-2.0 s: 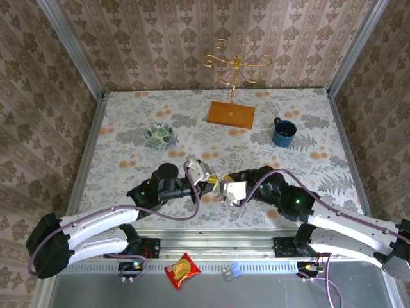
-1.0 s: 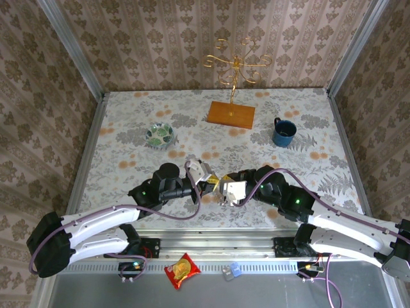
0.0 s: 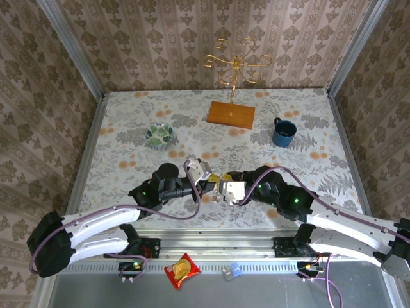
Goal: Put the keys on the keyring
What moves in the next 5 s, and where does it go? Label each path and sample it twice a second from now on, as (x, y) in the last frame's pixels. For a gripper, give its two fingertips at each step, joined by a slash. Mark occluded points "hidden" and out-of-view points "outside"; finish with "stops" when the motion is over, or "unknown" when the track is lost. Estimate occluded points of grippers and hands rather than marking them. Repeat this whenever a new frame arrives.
key with black tag: (222, 181) (223, 185) (224, 188) (225, 190) (224, 191) (224, 193) stops
robot's left gripper: (219, 179)/(219, 179) (220, 182)/(220, 182) (220, 183)/(220, 183) (221, 184)/(221, 184) (221, 183)/(221, 184) (219, 184)/(221, 189) (219, 190)/(219, 191) stops
robot's right gripper: (223, 185)/(224, 177) (233, 177)/(235, 170) (227, 184)/(229, 178) (225, 185)/(226, 180) (223, 184)/(224, 184) (223, 186)/(223, 186) (222, 190)/(222, 189) (223, 190)/(223, 186) (222, 190)/(222, 189) (222, 190)/(222, 190) (229, 194)/(230, 186)

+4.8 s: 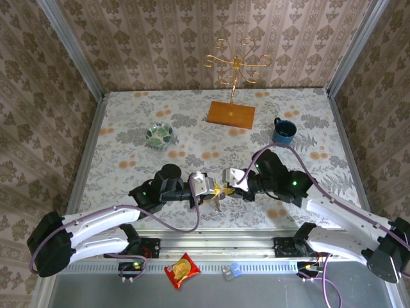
robot's right gripper: (224, 191)/(225, 187) (231, 193)/(233, 184) (223, 195)/(225, 185) (221, 192)/(221, 191) (221, 193)/(221, 191) (222, 193)/(223, 187) (220, 194)/(221, 191) (226, 190)/(228, 184) (222, 190)/(223, 184) (221, 190)/(221, 189) (221, 191)/(221, 190)

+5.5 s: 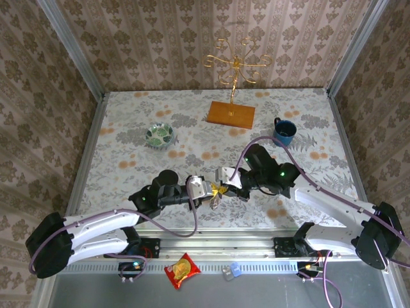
robot's right gripper: (219, 191)/(219, 191) (225, 193)/(226, 185) (226, 189)/(228, 180) (223, 187)/(224, 184) (224, 188)/(224, 187) (224, 192)/(225, 184) (221, 188)/(221, 186) (221, 187)/(221, 187) (218, 189)/(218, 189) (222, 191)/(222, 185) (222, 189)/(222, 188)

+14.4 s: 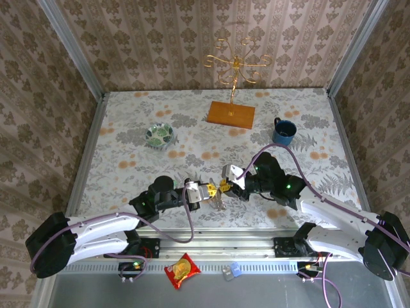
metal keyring plate with small rings: (215, 194) (215, 194) (214, 194) (213, 192) (212, 191) (212, 192) (212, 191) (212, 192) (218, 194) (209, 187) (196, 174)
key with black tag: (219, 191) (220, 192) (219, 191) (217, 190) (216, 189) (216, 188) (216, 184) (216, 184) (220, 185) (210, 176) (201, 165)
robot's left gripper: (216, 189)/(216, 190) (216, 190)/(216, 190) (212, 185)/(212, 186) (211, 184)/(211, 185) (211, 185)/(211, 185) (211, 185)/(211, 185) (211, 184)/(211, 185) (211, 185)/(211, 186) (210, 180)/(213, 189) (195, 167)/(202, 177) (166, 154)/(178, 162)
robot's right gripper: (220, 189)/(220, 185) (219, 190)/(219, 185) (224, 192)/(225, 185) (221, 198)/(223, 190) (217, 196)/(220, 187) (215, 193)/(216, 187) (215, 186)/(215, 185) (219, 186)/(219, 186) (222, 186)/(222, 185) (217, 180)/(217, 179) (192, 161)/(192, 161)

